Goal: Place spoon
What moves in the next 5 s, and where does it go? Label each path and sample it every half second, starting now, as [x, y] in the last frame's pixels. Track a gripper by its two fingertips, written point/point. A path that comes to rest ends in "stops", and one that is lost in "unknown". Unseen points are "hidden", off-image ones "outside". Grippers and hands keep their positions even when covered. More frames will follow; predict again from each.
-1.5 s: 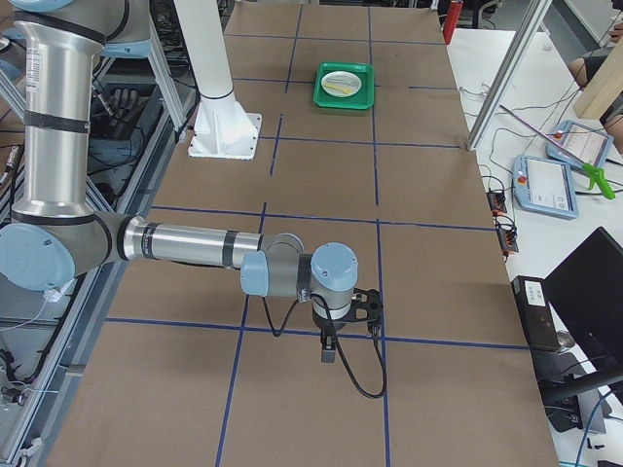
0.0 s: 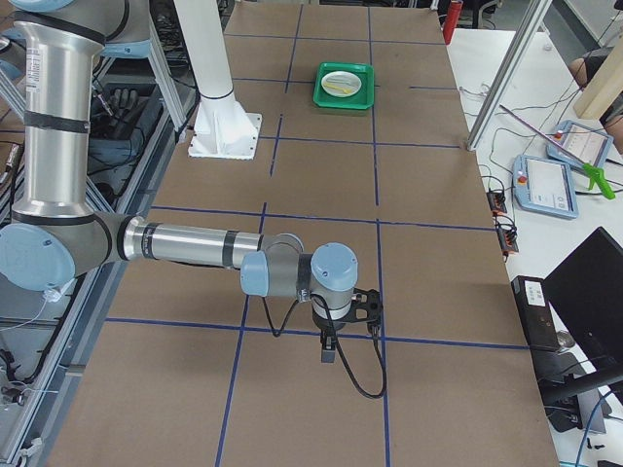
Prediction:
robot's left gripper: outside/[357, 6] [357, 22]/[357, 32] [353, 49]/[353, 60] [346, 67]/[347, 77] [341, 79]/[341, 89] [339, 84]/[338, 92] [338, 86]/[337, 94] stops

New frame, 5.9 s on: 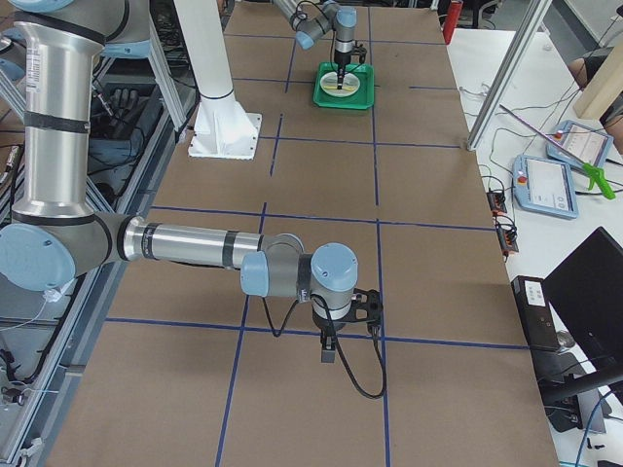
yellow plastic spoon: [339, 88] [339, 84] [339, 81] [341, 86] [344, 91] [343, 96] stops
robot's left gripper: [337, 91]/[337, 93] [337, 90]/[337, 91] [337, 83]/[336, 85] [338, 84]/[338, 85] [340, 93]/[340, 95] [340, 100]/[340, 102] [338, 101]/[338, 103] [340, 92]/[339, 102] [348, 67]/[348, 77] [370, 25]/[369, 35] outside/[380, 6]

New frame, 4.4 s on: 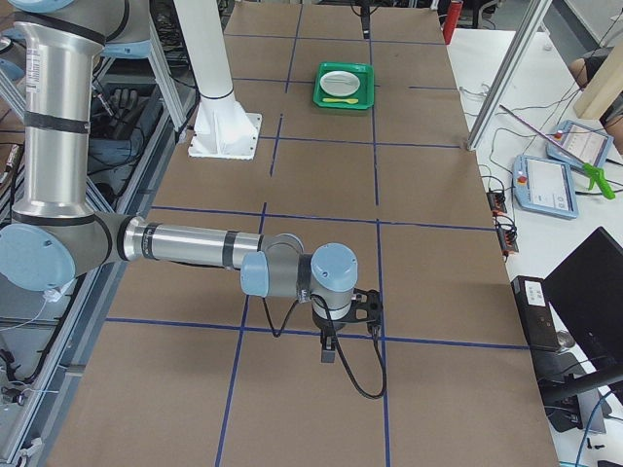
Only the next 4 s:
robot's left gripper: [365, 31]/[365, 41] outside/[379, 10] outside outside outside stops

